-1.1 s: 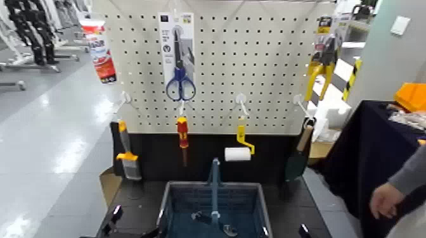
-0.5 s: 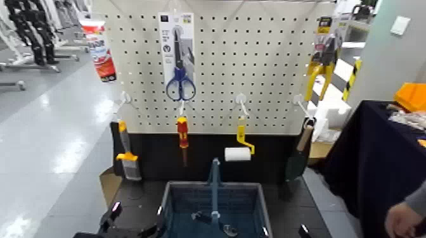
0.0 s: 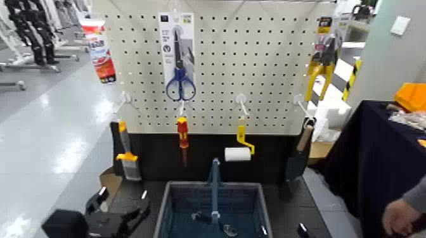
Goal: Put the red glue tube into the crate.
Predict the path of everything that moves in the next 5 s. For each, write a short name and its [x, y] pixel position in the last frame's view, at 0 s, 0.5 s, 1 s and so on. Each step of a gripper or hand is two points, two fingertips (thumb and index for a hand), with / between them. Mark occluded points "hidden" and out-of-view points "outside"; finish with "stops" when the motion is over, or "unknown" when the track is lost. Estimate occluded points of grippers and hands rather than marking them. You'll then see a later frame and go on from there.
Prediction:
red glue tube: [100, 55] [100, 55] [100, 55] [100, 55] [100, 55] [100, 55] [100, 55] [102, 52] [104, 49] [108, 39] [116, 39]
left gripper: [104, 191]/[145, 194] [86, 160]/[121, 166] [72, 131]/[104, 137] [70, 106]/[98, 116] [81, 86]/[103, 98] [89, 70]/[110, 82] [95, 65]/[114, 75] [100, 62]/[115, 70] [106, 58]/[115, 65] [112, 49]/[119, 56] [122, 50]/[128, 56]
right gripper: [263, 229]/[301, 226] [261, 227]/[299, 223] [258, 225]/[296, 222] [256, 224]/[293, 220] [254, 223]/[290, 218] [252, 222]/[289, 217] stops
human hand: [406, 232]/[388, 235] [401, 211]/[382, 213] [397, 206]/[379, 209] [400, 203]/[384, 205] [422, 189]/[413, 189] outside outside outside outside outside outside

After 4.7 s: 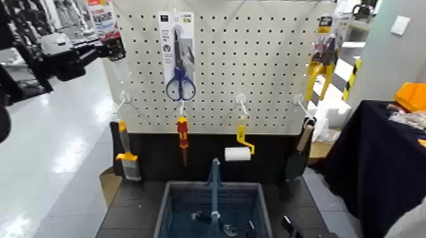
red glue tube: [110, 34] [120, 43] [144, 68] [161, 100] [178, 133] [193, 164] [198, 182] [197, 190] [197, 198] [206, 209] [222, 221]
left gripper: [115, 44]/[122, 51] [126, 54]/[132, 60] [149, 80]/[155, 85] [164, 111]/[170, 116] [181, 142]/[186, 147] [195, 171]/[199, 176] [198, 189]/[202, 194] [197, 196]/[202, 202] [196, 204]/[201, 210] [186, 197]/[196, 207] [171, 180]/[189, 198]

